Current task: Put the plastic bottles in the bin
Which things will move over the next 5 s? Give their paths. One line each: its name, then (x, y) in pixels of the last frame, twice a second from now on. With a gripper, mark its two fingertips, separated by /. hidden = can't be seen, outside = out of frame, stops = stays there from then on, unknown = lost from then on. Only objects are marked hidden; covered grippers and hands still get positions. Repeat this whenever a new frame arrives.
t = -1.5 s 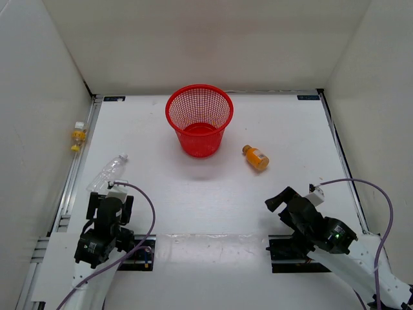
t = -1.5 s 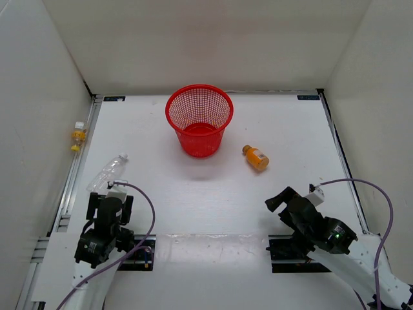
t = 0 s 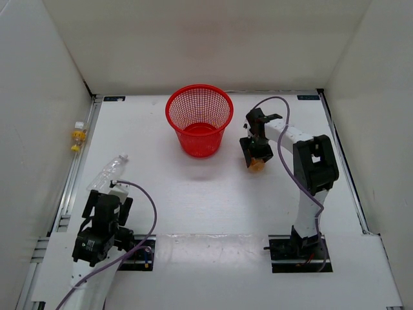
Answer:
orange juice bottle: (254, 160) (256, 139) (199, 65) (195, 122) (206, 126) (205, 131) stops
clear bottle with white cap: (108, 173) (108, 173) hidden hidden hidden (116, 147) (126, 130) (163, 98) (198, 112) (196, 124) (198, 117)
robot's left gripper: (93, 204)/(116, 209) (94, 191)/(118, 199) (93, 180)/(118, 186) (93, 174)/(114, 184) (90, 159)/(109, 170) (99, 175)/(118, 182) (102, 145)/(113, 147) (171, 76)/(182, 86) (200, 94)/(215, 109) (161, 68)/(183, 81) (76, 120)/(96, 126)
robot's right gripper: (248, 166)/(262, 163) (248, 144)/(262, 143) (195, 70)/(211, 67) (182, 110)/(201, 105) (185, 106)/(206, 97) (191, 124)/(212, 114) (208, 121)/(232, 115) (245, 136)/(270, 137) (262, 140)/(287, 144) (254, 142)/(280, 145) (246, 143)/(271, 144)

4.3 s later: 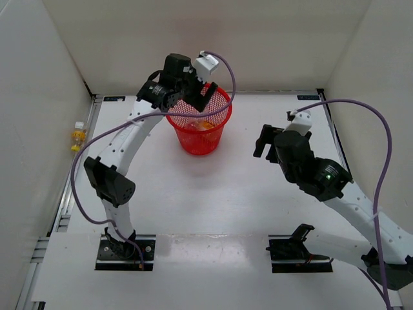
clear bottle with white cap: (196, 127) (198, 120) (199, 116) (199, 116) (199, 116) (199, 116) (199, 117) stops
small bottle with yellow cap and label: (78, 137) hidden hidden hidden hidden hidden (205, 100) (197, 128) (196, 140) stops
robot's left gripper: (190, 86)/(208, 101) (86, 89)/(108, 96) (71, 130)/(89, 137) (70, 133)/(86, 139) (74, 132)/(86, 137) (120, 67)/(135, 72) (199, 102)/(208, 112) (192, 111)/(206, 126) (110, 69)/(135, 76) (79, 174)/(103, 173) (90, 190)/(113, 188)
robot's right gripper: (258, 141)/(283, 145) (251, 142)/(276, 144) (240, 143)/(265, 143) (234, 135)/(259, 134) (235, 134)/(260, 132) (248, 141)/(274, 143) (260, 163)/(285, 169) (265, 175)/(289, 183) (267, 173)/(291, 181) (275, 186)/(295, 197) (274, 188)/(295, 199)

